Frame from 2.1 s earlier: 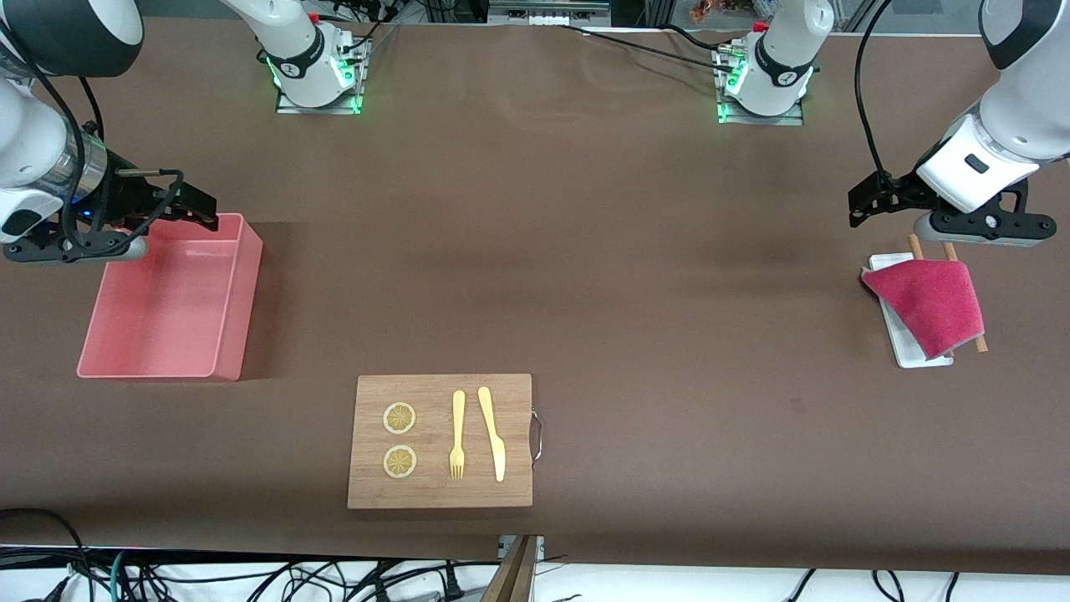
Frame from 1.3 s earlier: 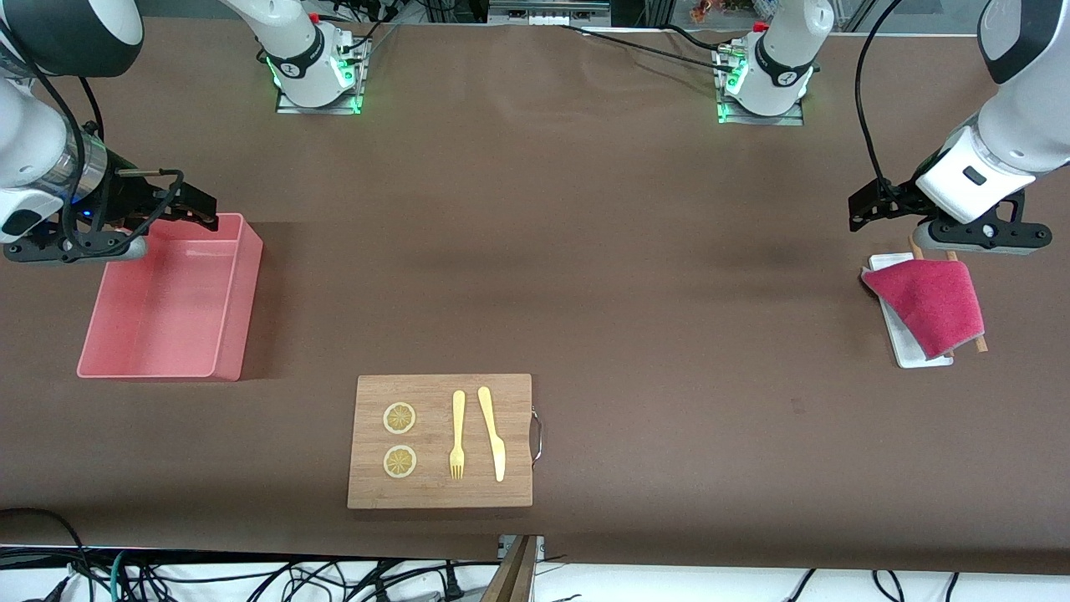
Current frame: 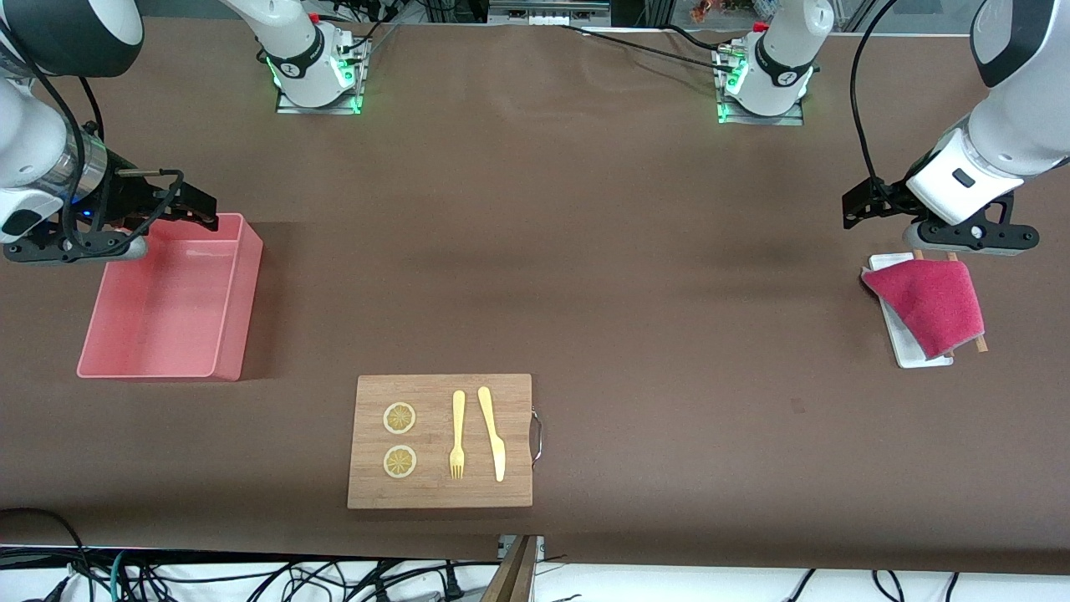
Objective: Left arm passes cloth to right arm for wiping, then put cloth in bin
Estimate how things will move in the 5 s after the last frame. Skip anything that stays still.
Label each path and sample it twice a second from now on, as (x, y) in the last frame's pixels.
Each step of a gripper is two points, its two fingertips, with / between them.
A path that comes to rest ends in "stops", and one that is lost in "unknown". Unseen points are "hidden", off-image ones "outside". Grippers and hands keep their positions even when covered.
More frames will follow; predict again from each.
robot's left gripper: (848, 222)/(910, 227) (855, 232)/(918, 243) (901, 260)/(958, 292) (899, 323)/(943, 361) (914, 341)/(957, 375) (905, 344)/(943, 376) (914, 352)/(951, 383) (908, 349)/(935, 373) (909, 346)/(930, 365) (912, 347)/(928, 361) (919, 347)/(934, 360)

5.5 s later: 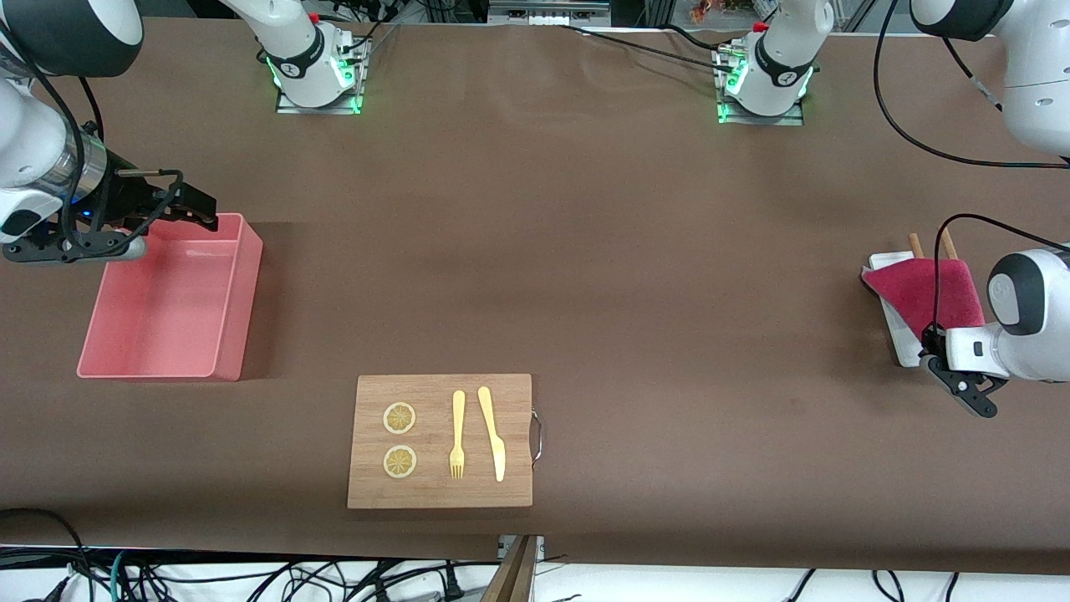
pink cloth: (930, 301) (928, 297) (880, 329) (797, 318) (709, 292) (650, 287) (590, 282) stops
robot's left gripper: (926, 353)/(927, 355) (919, 349)/(919, 350) (911, 308)/(911, 309) (836, 263)/(837, 264) (728, 239)/(729, 240) (663, 235)/(663, 236) (590, 244)/(592, 244) (577, 251)/(578, 252) stops
robot's right gripper: (149, 229)/(213, 225) (149, 229)/(212, 225) (149, 230)/(212, 226) (175, 244)/(238, 237) (258, 226)/(309, 194) (354, 246)/(372, 191) (460, 255)/(459, 199) (533, 249)/(536, 192) (557, 261)/(562, 204) (550, 285)/(558, 228) (540, 302)/(550, 245)

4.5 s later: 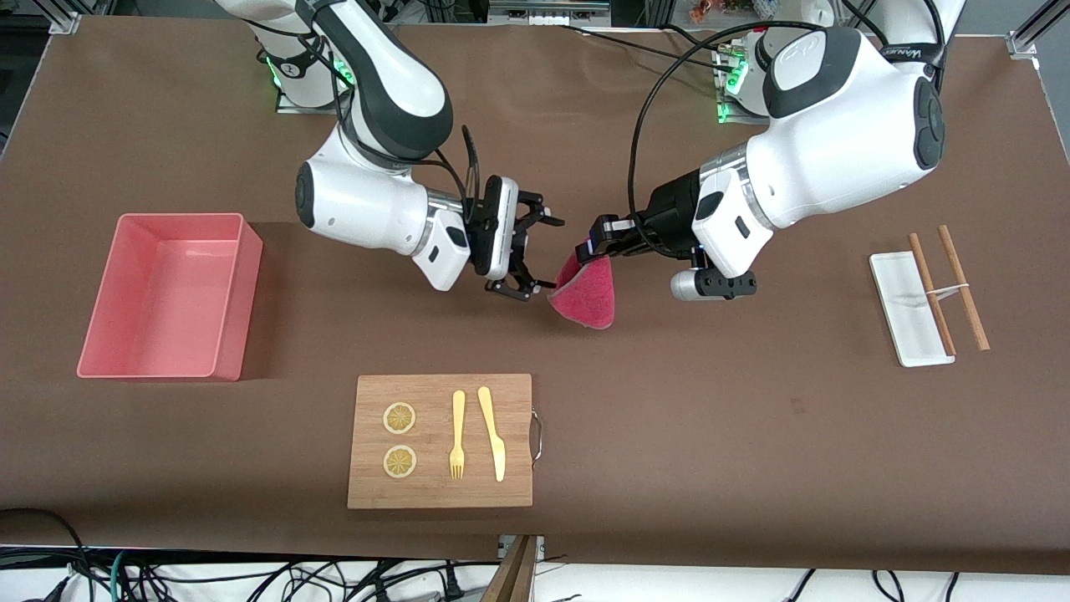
pink cloth: (585, 293) (587, 289) (589, 289) (593, 289) (589, 289) (560, 286) (531, 283) (456, 299) (383, 327) (332, 318) (293, 275)
robot's left gripper: (579, 253)/(580, 253) (581, 255)/(582, 255) (583, 256)/(584, 256) (583, 256)/(584, 256) (583, 257)/(584, 257) (575, 256)/(594, 257) (580, 256)/(624, 258) (638, 246)/(685, 253) (742, 247)/(797, 263) (826, 257)/(893, 270) (871, 246)/(941, 256)
robot's right gripper: (551, 284)/(559, 227) (540, 302)/(550, 245) (568, 313)/(580, 257) (580, 307)/(587, 277) (581, 290)/(581, 288) (574, 288)/(574, 285) (531, 290)/(531, 288) (439, 297)/(439, 295) (358, 305)/(359, 303) (316, 283)/(318, 282) (293, 257)/(295, 256)

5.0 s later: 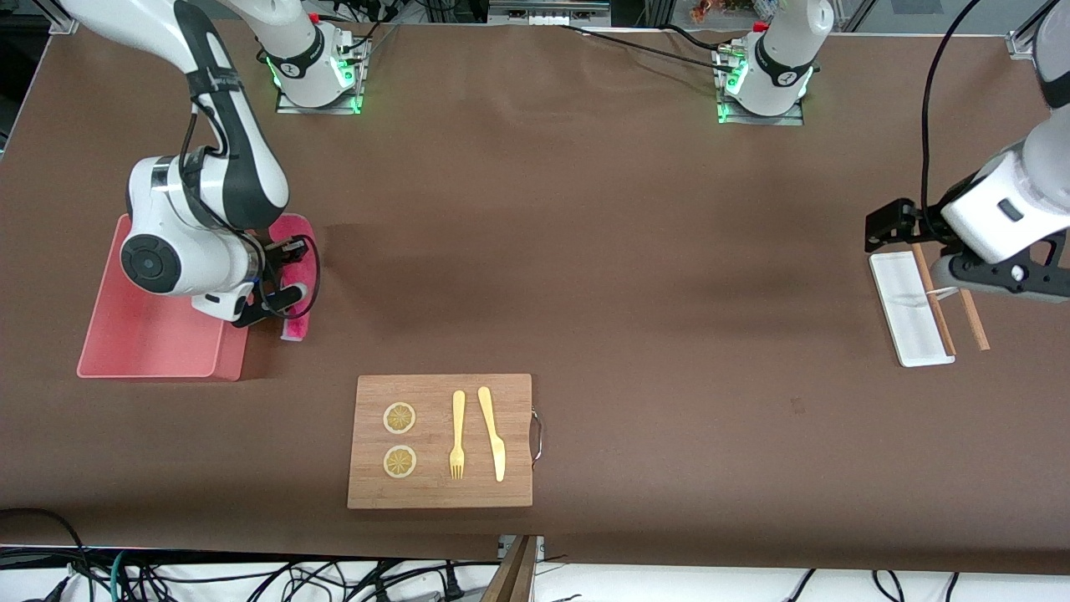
pink cloth: (293, 274) (300, 280) (338, 289) (400, 290) (444, 291) (437, 291) (402, 290) (335, 288) (267, 285) (182, 277) (128, 273)
robot's left gripper: (871, 245)/(941, 256) (899, 202)/(968, 212) stops
robot's right gripper: (293, 257)/(295, 256) (299, 266)/(301, 266) (341, 285)/(342, 285) (411, 284)/(412, 284) (471, 279)/(472, 279) (465, 281)/(467, 282) (387, 288)/(388, 288) (309, 293)/(311, 293) (269, 285)/(271, 285) (175, 265)/(177, 265) (105, 250)/(112, 249)

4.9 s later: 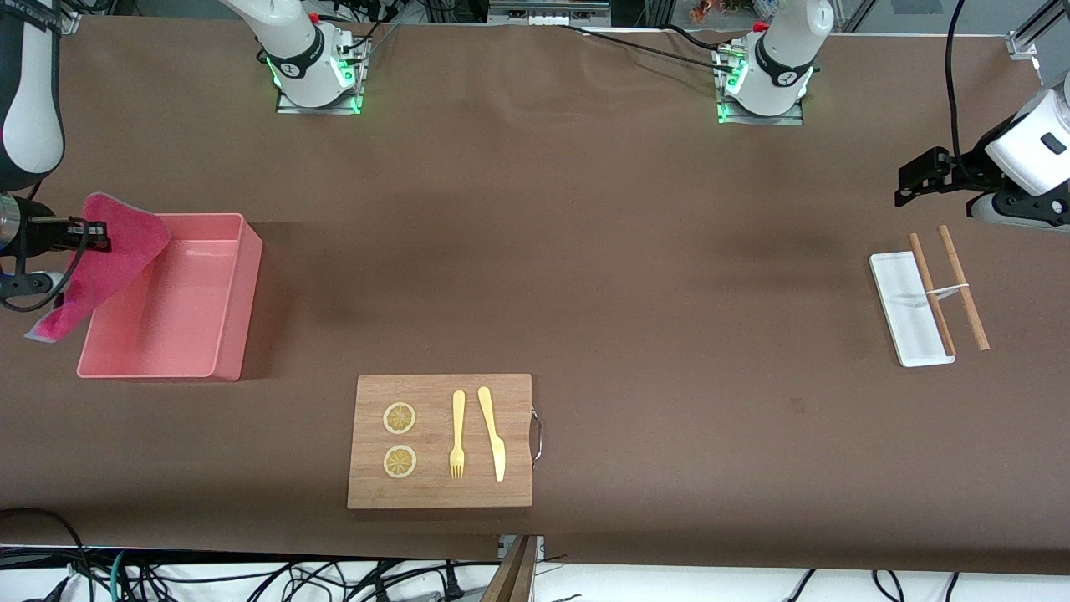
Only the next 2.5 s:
pink cloth: (100, 259) (199, 309) stops
robot's right gripper: (105, 246)/(108, 246) (100, 264)/(138, 260) (111, 272)/(170, 263) (139, 246)/(202, 234) (151, 245)/(214, 233) (147, 242)/(212, 229)

